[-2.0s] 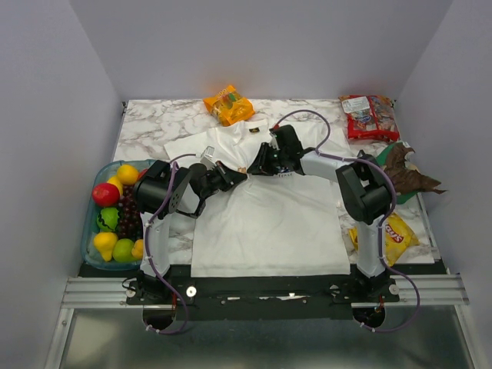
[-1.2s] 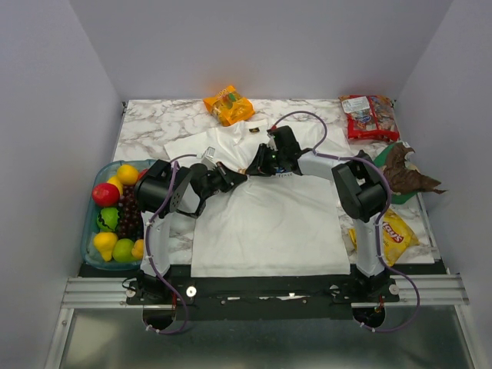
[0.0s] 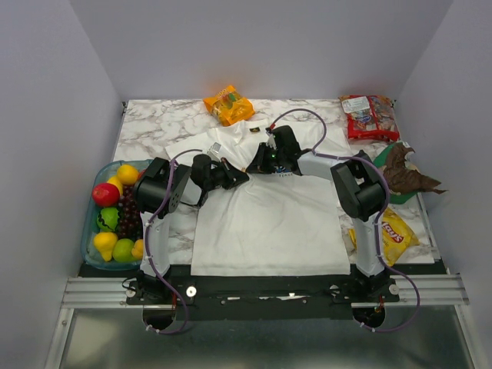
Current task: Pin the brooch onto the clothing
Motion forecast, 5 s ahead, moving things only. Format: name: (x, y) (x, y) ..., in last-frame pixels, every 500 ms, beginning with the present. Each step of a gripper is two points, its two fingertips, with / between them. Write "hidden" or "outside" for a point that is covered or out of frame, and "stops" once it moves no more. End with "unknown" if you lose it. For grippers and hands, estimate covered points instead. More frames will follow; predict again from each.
robot's right gripper: (246, 171)/(247, 172) (246, 171)/(247, 171) (246, 171)/(247, 171) (245, 171)/(246, 172) (245, 172)/(246, 172) (245, 172)/(247, 173) (244, 173)/(246, 174) (245, 174)/(247, 174) (246, 173)/(248, 174) (253, 171)/(255, 172) (254, 163)/(266, 165)

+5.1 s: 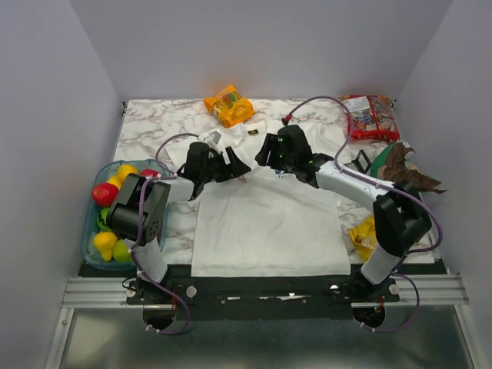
robot's left gripper: (236, 173)/(250, 169) (211, 155)/(232, 154) (188, 156)/(210, 157) (187, 163)/(201, 165) (193, 164)/(193, 164) (184, 161)/(184, 161) (180, 160)/(186, 160) (190, 136)/(207, 135) (204, 145)/(218, 142) (201, 145)/(213, 140) (200, 145)/(212, 140)
robot's right gripper: (257, 157)/(271, 159) (277, 158)/(293, 159) (287, 172)/(303, 172) (286, 182)/(301, 183) (287, 185)/(302, 186) (289, 201)/(305, 203) (289, 190)/(308, 193) (309, 143)/(327, 148) (318, 145)/(335, 149) (318, 140)/(333, 142) (325, 145)/(325, 145)

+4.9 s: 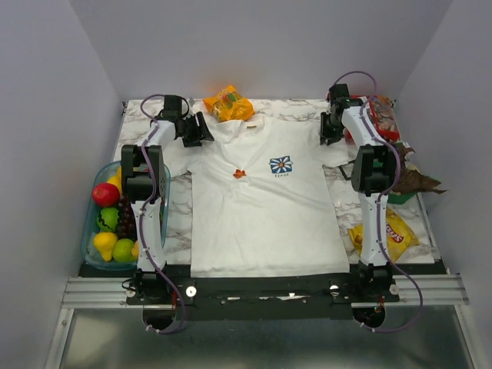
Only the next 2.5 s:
robot's left gripper: (200, 145)/(212, 140) (198, 144)/(210, 139) (197, 144)/(210, 139) (179, 134)/(200, 131) (147, 130)/(171, 124) (144, 147)/(170, 143)
robot's right gripper: (322, 144)/(327, 144) (332, 143)/(332, 143) (333, 143)/(333, 143) (329, 120)/(350, 123) (339, 127)/(361, 132) (343, 159)/(366, 161)

